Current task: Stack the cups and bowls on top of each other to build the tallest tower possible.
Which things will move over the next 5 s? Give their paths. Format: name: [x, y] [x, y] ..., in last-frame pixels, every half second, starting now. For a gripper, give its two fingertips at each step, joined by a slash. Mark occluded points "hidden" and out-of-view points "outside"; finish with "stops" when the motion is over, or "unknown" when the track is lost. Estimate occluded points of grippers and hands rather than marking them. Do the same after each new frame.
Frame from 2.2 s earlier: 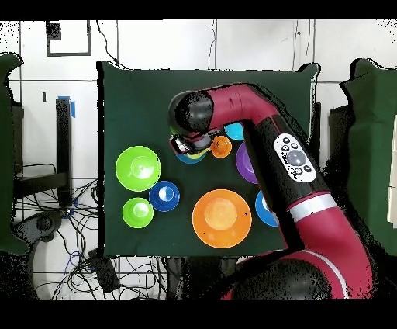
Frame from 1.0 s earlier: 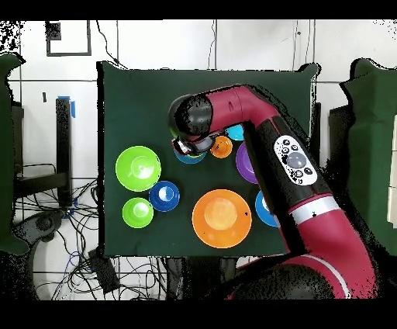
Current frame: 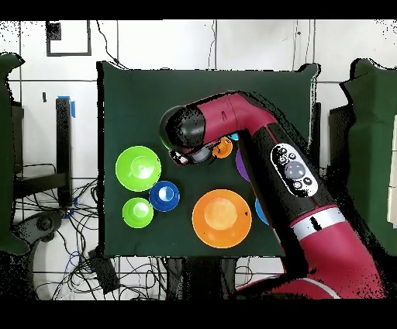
gripper: [187, 159]/[197, 152] [177, 160]/[187, 152] [177, 170]/[186, 162] [178, 180]/[188, 171] [175, 183]/[184, 174] [175, 189]/[185, 180] [176, 190]/[185, 181] [161, 194]/[169, 185] [154, 197]/[162, 188] [154, 199]/[162, 190] [148, 193]/[156, 184]

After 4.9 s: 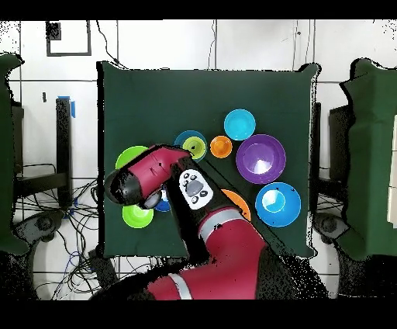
large lime green bowl: [138, 168] [138, 168] [138, 168] [138, 168] [138, 168] hidden hidden [138, 168] [138, 169] [139, 170] [149, 169]
gripper: [150, 194]/[158, 185] [144, 187]/[152, 178] [144, 182]/[152, 173] [143, 181]/[152, 173] [137, 187]/[144, 178] [132, 191]/[139, 182] [133, 195]/[140, 186] [137, 194]/[145, 186] [139, 194]/[146, 185] [139, 194]/[143, 189] [139, 190]/[141, 188]

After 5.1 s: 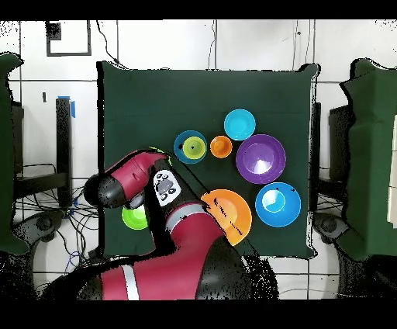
large lime green bowl: [150, 169] [150, 169] [151, 168] [149, 165] [147, 164] [145, 165] hidden hidden [138, 167] stops
gripper: [139, 190]/[141, 188] [139, 189]/[141, 188] [137, 186]/[138, 185] [134, 182]/[134, 182] [132, 182]/[132, 182] [129, 184]/[136, 178] [128, 181]/[137, 172] [129, 180]/[139, 172] [124, 187]/[135, 178] [99, 207]/[109, 199] [100, 215]/[111, 208]

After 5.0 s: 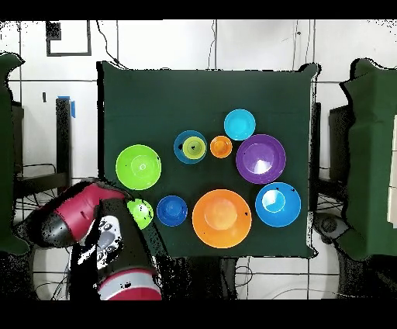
small lime green bowl: [137, 214] hidden hidden [140, 214] [141, 212] [143, 210] [143, 209] [141, 208] stops
gripper: [98, 216]/[109, 208] [116, 215]/[126, 208] [128, 221]/[137, 214] [129, 222]/[137, 215] [128, 218]/[137, 211] [130, 215]/[139, 209] [128, 213]/[137, 207] stops

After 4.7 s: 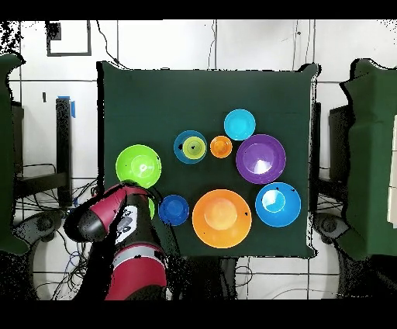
gripper: [126, 212]/[135, 205] [126, 213]/[135, 206] [129, 218]/[137, 212] [129, 221]/[137, 214] [130, 216]/[139, 209] [130, 212]/[140, 205] [130, 212]/[139, 205] [126, 214]/[135, 207] [124, 216]/[133, 209] [124, 217]/[133, 210] [121, 220]/[130, 212]

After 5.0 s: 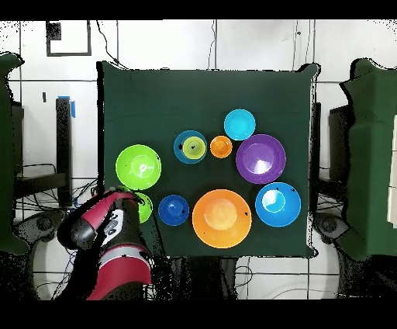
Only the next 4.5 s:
small lime green bowl: [137, 208] [137, 208] [135, 209] [135, 212] [135, 212] [137, 211] [140, 207] [142, 202] stops
gripper: [121, 220]/[130, 212] [120, 222]/[128, 215] [124, 227]/[132, 220] [127, 226]/[132, 223] [128, 224]/[128, 224] [128, 223]/[128, 223] [129, 217]/[130, 216] [127, 214]/[136, 207] [127, 214]/[136, 207] [128, 217]/[137, 210]

